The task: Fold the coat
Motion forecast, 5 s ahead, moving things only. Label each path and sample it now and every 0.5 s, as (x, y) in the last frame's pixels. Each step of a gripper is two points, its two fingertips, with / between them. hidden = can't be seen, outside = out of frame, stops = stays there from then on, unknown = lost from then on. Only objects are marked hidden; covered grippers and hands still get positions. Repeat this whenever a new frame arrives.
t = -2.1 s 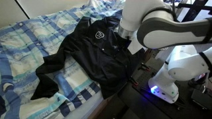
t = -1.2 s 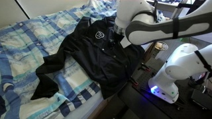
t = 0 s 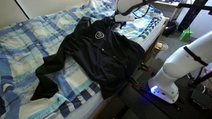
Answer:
gripper: (120, 28)/(111, 29) (120, 29)/(111, 29) (121, 30)/(113, 28) (117, 27)/(110, 24) (116, 30)/(111, 27) (113, 26)/(111, 25) (106, 19)/(106, 18) (93, 27)/(93, 27) (92, 33)/(89, 33) (93, 26)/(85, 27) (95, 20)/(85, 19)

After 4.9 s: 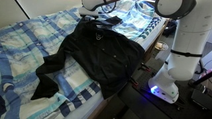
gripper: (95, 20)/(85, 20) (98, 26)/(89, 24) (106, 30)/(98, 27) (111, 27)/(104, 23) (112, 27)/(106, 23) (112, 26)/(107, 20) (114, 23)/(110, 18) (111, 30)/(109, 25) (111, 30)/(109, 24) (112, 30)/(110, 24) (112, 29)/(110, 23)

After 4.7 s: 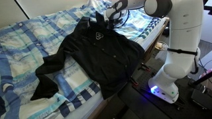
gripper: (112, 30)/(110, 24) (112, 28)/(111, 22) (111, 25)/(111, 22) (106, 23)/(106, 23) (96, 18)/(96, 18) (91, 14)/(91, 14) (88, 18)/(87, 18) (89, 21)/(89, 21) (92, 23)/(92, 23) stops

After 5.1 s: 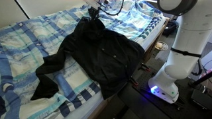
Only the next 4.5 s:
gripper: (92, 22)/(92, 22) (88, 20)/(88, 20) (80, 26)/(80, 25) (80, 31)/(80, 31) (82, 31)/(82, 31) (84, 31)/(80, 30) (87, 28)/(77, 28) (81, 27)/(69, 26) (70, 34)/(58, 31) (75, 36)/(64, 33)

